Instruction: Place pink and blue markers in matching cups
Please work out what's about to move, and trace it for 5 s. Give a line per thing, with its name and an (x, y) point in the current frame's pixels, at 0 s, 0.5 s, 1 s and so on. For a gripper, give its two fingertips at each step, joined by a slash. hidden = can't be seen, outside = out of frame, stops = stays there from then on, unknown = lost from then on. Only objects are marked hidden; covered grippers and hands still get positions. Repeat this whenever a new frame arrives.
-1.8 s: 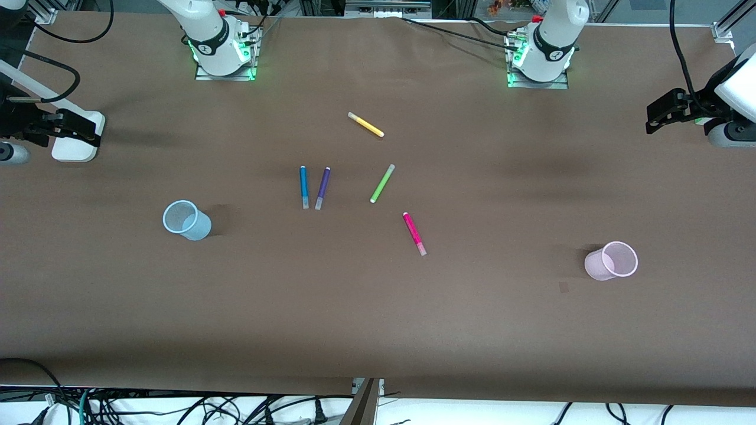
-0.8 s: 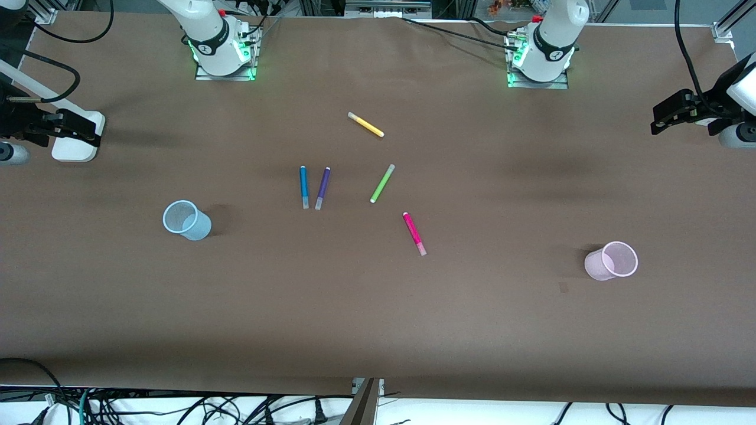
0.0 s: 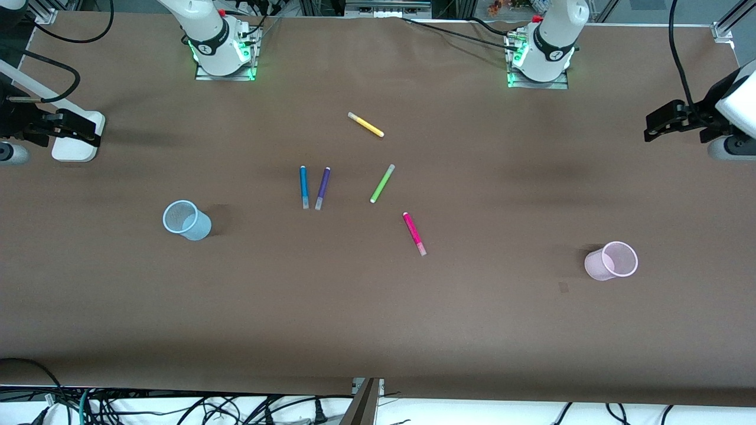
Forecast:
robot's left gripper: (647, 136)/(699, 137) (628, 136)/(678, 138) (579, 132)/(628, 127) (540, 142)/(583, 131) (478, 165)/(518, 153) (435, 190)/(471, 176) (414, 210)/(445, 196) (410, 223)/(439, 209) (402, 231)/(430, 219) (402, 234)/(424, 225) (414, 237)/(420, 234)
robot's right gripper: (49, 142)/(96, 142) (49, 142)/(96, 142) (49, 142)/(96, 142) (49, 142)/(96, 142) (52, 144)/(99, 144) (79, 158)/(123, 157) (144, 186)/(183, 181) (206, 209)/(242, 203) (248, 214)/(281, 208) (273, 212)/(304, 207) (280, 209)/(310, 204)

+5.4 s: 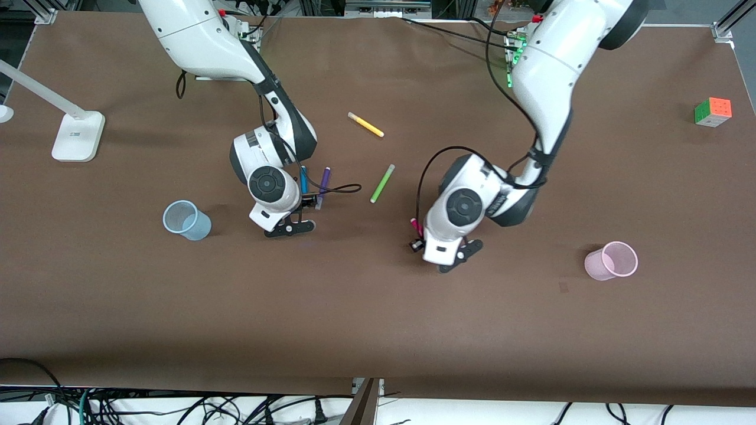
pink marker: (423, 238) (468, 222) (543, 232) (604, 242) (622, 247) (632, 249) (623, 245) (618, 250) (612, 256) stops
blue marker: (304, 187) (305, 188) hidden hidden hidden hidden (184, 218) stops
robot's left gripper: (423, 241)/(428, 238) (464, 229)/(469, 224) (543, 236)/(546, 230) (602, 248)/(603, 242) (634, 256)/(633, 249) (626, 253)/(625, 247) (622, 249)/(621, 244) (620, 249)/(620, 243) (623, 254)/(621, 239) (635, 245)/(638, 230) (624, 185)/(655, 168)
robot's right gripper: (282, 208)/(307, 204) (290, 207)/(308, 204) (297, 206)/(303, 206) (302, 217)/(307, 216) (261, 237)/(266, 234) (215, 237)/(219, 232) (188, 229)/(190, 223) (192, 219)/(193, 213) (199, 214)/(199, 208) (197, 213)/(197, 202) (176, 228)/(184, 193)

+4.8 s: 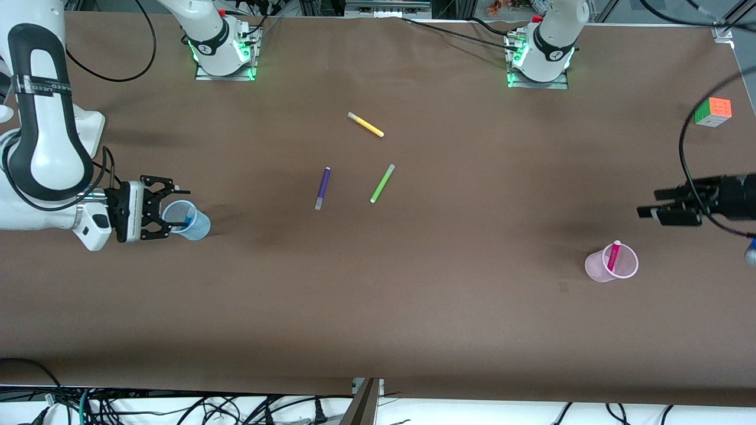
robot's left gripper: (639, 212)/(654, 197) (589, 154)/(634, 138) (560, 145)/(610, 131) (564, 146)/(614, 133) (562, 143)/(612, 131) (599, 133)/(651, 135) (605, 119)/(655, 125) (605, 121)/(654, 128) (613, 128)/(664, 135) stops
robot's right gripper: (187, 222)/(189, 194) (165, 228)/(182, 198) (131, 212)/(163, 197) (106, 181)/(149, 171) (53, 141)/(99, 135) (54, 129)/(101, 126) (54, 135)/(101, 133) stops

